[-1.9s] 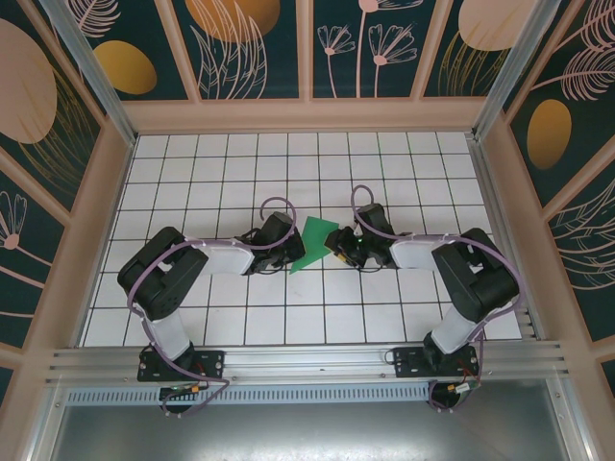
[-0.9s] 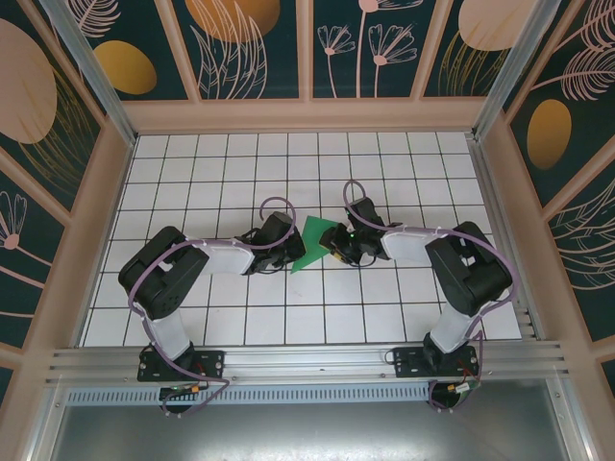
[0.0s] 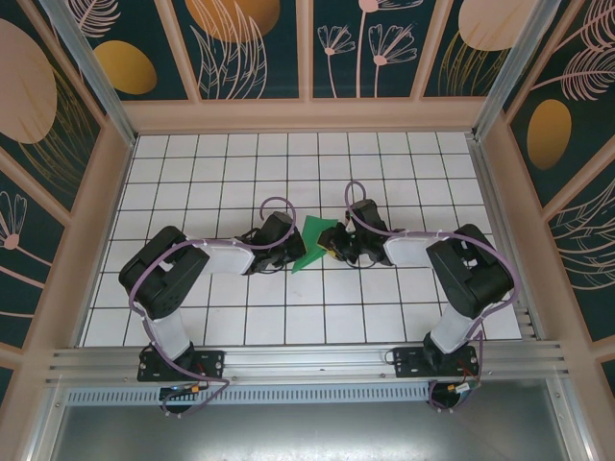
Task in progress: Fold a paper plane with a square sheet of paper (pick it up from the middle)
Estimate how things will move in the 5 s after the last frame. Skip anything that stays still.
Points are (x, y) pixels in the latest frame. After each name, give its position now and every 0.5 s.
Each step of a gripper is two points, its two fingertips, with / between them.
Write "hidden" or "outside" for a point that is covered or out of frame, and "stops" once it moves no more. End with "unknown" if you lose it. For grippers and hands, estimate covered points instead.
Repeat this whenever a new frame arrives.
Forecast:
robot's left gripper: (301, 249)/(302, 249) (297, 241)/(302, 240) (281, 235)/(303, 235) (286, 232)/(309, 246) (294, 238)/(310, 254) (301, 239)/(311, 250) (306, 243)/(309, 247) (311, 248)/(313, 250) (314, 250)/(316, 250) (315, 253)/(317, 253) (316, 255)/(318, 254)
robot's right gripper: (319, 243)/(324, 248) (323, 242)/(323, 242) (330, 232)/(330, 232) (324, 231)/(324, 231) (321, 237)/(322, 237) (321, 238)/(321, 238) (319, 231)/(327, 240) (326, 218)/(339, 230) (327, 229)/(336, 236) (323, 232)/(332, 239) (324, 237)/(332, 243)

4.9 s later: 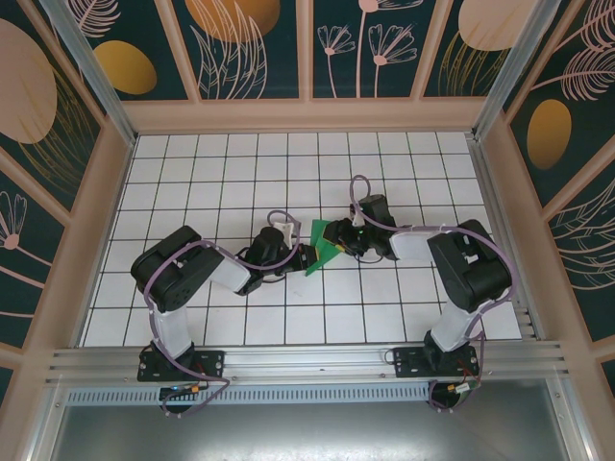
robot's left gripper: (316, 254)/(318, 254) (315, 255)/(317, 255) (314, 256)/(318, 255) (309, 251)/(317, 250) (305, 251)/(315, 249) (313, 249)/(320, 247) (315, 251)/(319, 250) (301, 244)/(307, 242) (311, 245)/(314, 245) (309, 249)/(311, 249) (308, 249)/(310, 249)

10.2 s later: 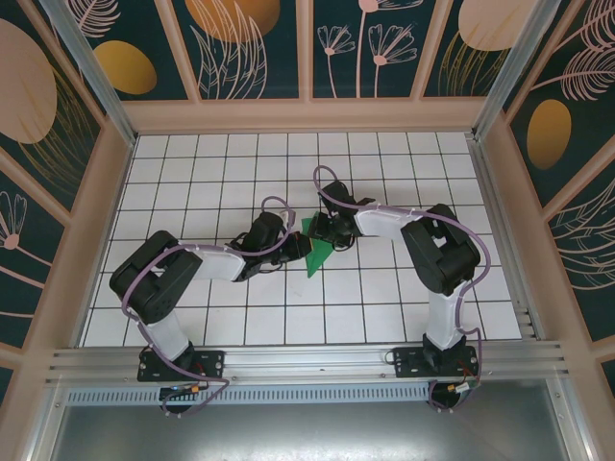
robot's right gripper: (315, 239)/(330, 243) (316, 239)/(329, 243) (318, 239)/(330, 243) (318, 239)/(330, 243) (317, 236)/(329, 240) (319, 223)/(324, 225) (314, 239)/(314, 239) (315, 237)/(315, 237) (335, 207)/(335, 207) (326, 216)/(326, 216) (323, 220)/(323, 220)

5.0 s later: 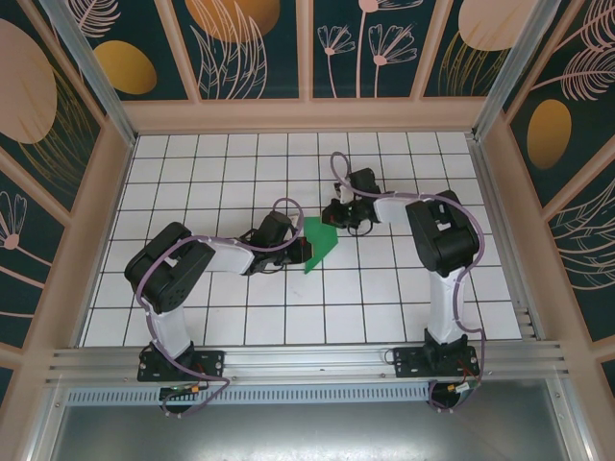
robot's left gripper: (309, 252)/(310, 252) (308, 255)/(308, 255) (306, 258)/(306, 259) (305, 243)/(309, 243) (305, 261)/(308, 260) (304, 269)/(307, 267) (304, 269)/(307, 268) (306, 258)/(310, 256) (304, 267)/(307, 265) stops
robot's right gripper: (323, 220)/(323, 220) (335, 207)/(336, 207) (315, 234)/(316, 235) (315, 236)/(315, 236) (314, 236)/(315, 236) (314, 235)/(314, 236) (314, 235)/(314, 235) (314, 235)/(314, 235) (314, 235)/(314, 235) (314, 235)/(314, 235) (307, 233)/(307, 233)

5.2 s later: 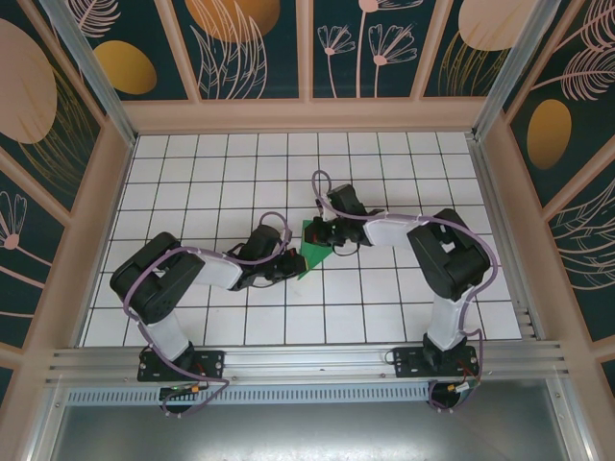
robot's right gripper: (305, 239)/(305, 239) (306, 247)/(306, 247) stops

